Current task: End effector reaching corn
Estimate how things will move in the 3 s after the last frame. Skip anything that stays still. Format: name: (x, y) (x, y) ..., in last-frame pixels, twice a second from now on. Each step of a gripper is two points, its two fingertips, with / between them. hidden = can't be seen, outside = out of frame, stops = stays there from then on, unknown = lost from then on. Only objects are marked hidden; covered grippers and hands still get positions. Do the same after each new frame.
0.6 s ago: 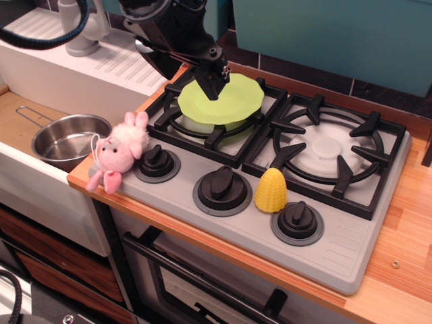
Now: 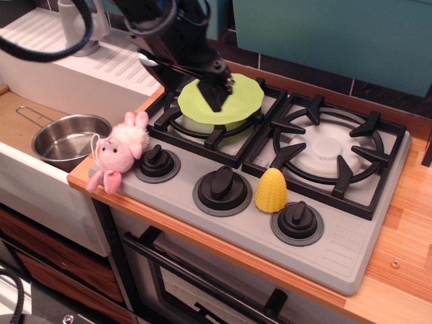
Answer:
black robot gripper: (172, 92)/(217, 111) (210, 111)/(261, 132) (248, 131)/(304, 153) (260, 149)/(317, 171) (254, 164)/(311, 185) (248, 171)/(306, 195) (243, 173)/(301, 196)

